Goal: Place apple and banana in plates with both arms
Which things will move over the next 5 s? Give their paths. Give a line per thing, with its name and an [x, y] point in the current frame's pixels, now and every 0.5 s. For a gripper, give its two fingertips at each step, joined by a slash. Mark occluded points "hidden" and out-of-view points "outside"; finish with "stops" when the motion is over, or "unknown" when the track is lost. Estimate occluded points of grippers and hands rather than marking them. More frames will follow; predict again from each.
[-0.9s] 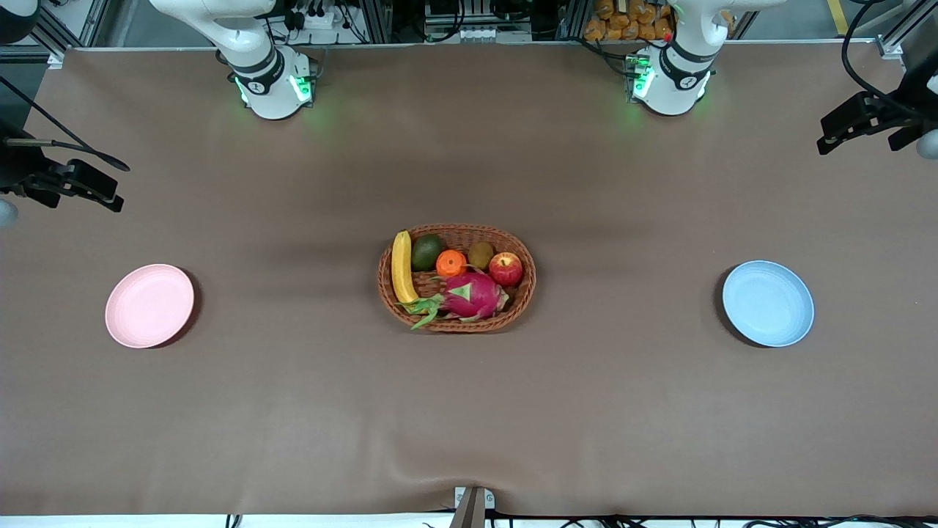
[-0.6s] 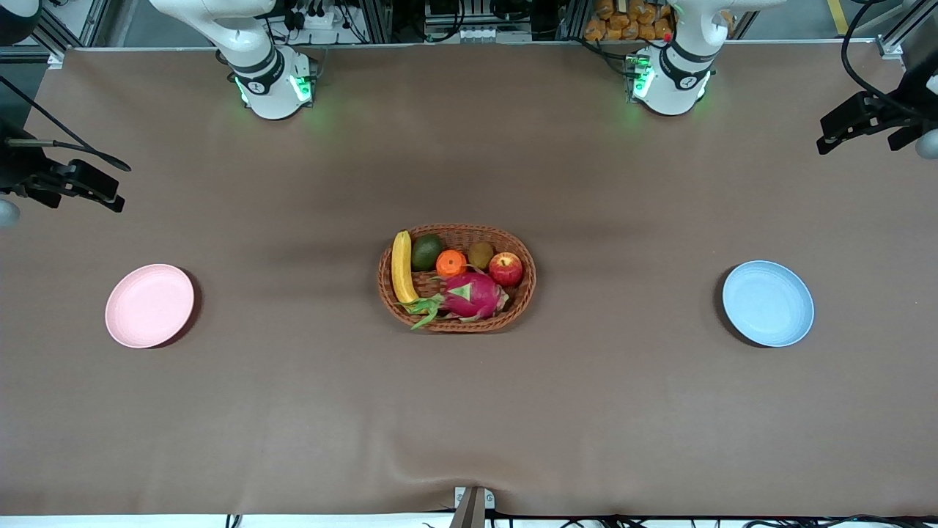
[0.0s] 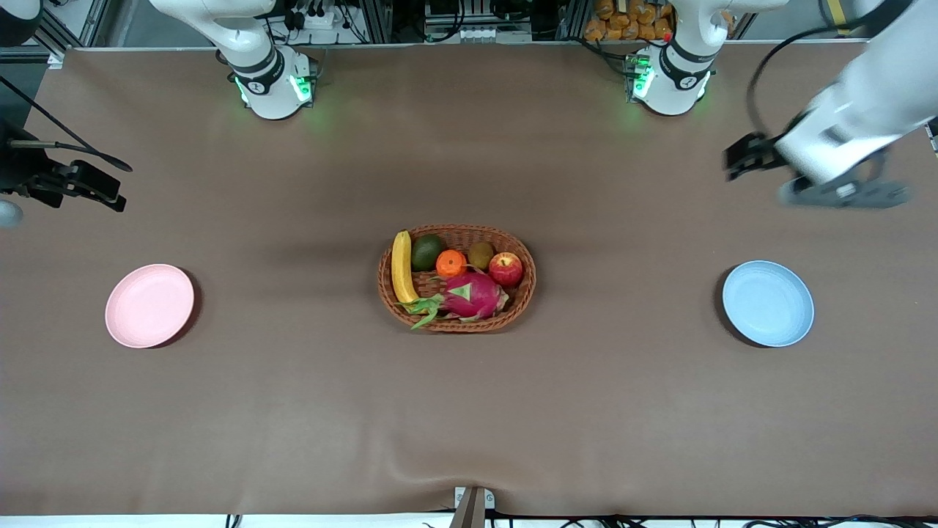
red apple: [506, 268] [506, 268] hidden hidden hidden hidden hidden hidden hidden [570, 285] [620, 288]
robot's left gripper: [723, 180]/[783, 183] [564, 241]/[614, 239] [490, 261]/[532, 257] [478, 267]/[517, 261] [482, 270]/[521, 265] [481, 270]/[520, 266] [487, 273]/[518, 269] [486, 274]/[516, 271] [496, 272]/[528, 267] [531, 283]/[565, 275] [608, 286]/[645, 281]
robot's right gripper: [64, 203]/[123, 206] [79, 208]/[136, 211] [167, 214]/[215, 220] [242, 216]/[284, 227] [312, 218]/[351, 231] [354, 225]/[390, 240] [374, 243]/[402, 255] [379, 245]/[406, 256] [391, 244]/[414, 254] [399, 246]/[413, 253] [395, 239]/[410, 246]

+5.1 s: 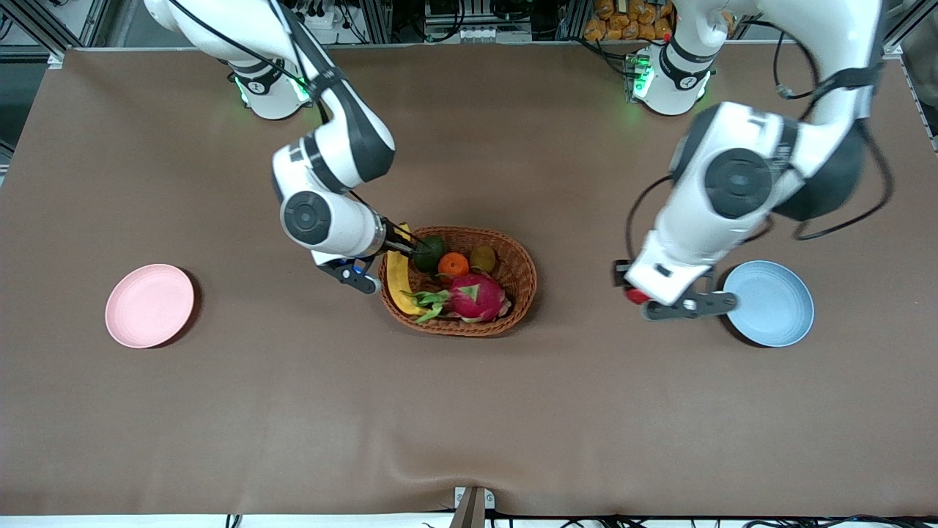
yellow banana: [399, 274] [346, 274] [219, 285] [158, 290] [138, 291] [140, 295] stops
red apple: [639, 289] [752, 292] [791, 297] [778, 301] [772, 306] stops
robot's left gripper: [628, 286]/[666, 281] [739, 285]/[779, 288] [778, 292]/[813, 298] [770, 298]/[801, 305] [760, 303]/[790, 309] [776, 307]/[820, 316] [786, 272]/[842, 279] [789, 210]/[855, 211] [792, 192]/[857, 192] [794, 188]/[860, 189] [790, 176]/[857, 178]
robot's right gripper: [392, 237]/[407, 244] [340, 230]/[357, 239] [202, 243]/[220, 251] [146, 254]/[163, 260] [114, 257]/[131, 260] [124, 265]/[141, 268] [124, 267]/[147, 271] [109, 259]/[148, 266] [101, 235]/[144, 239] [88, 187]/[136, 198] [45, 161]/[98, 172]

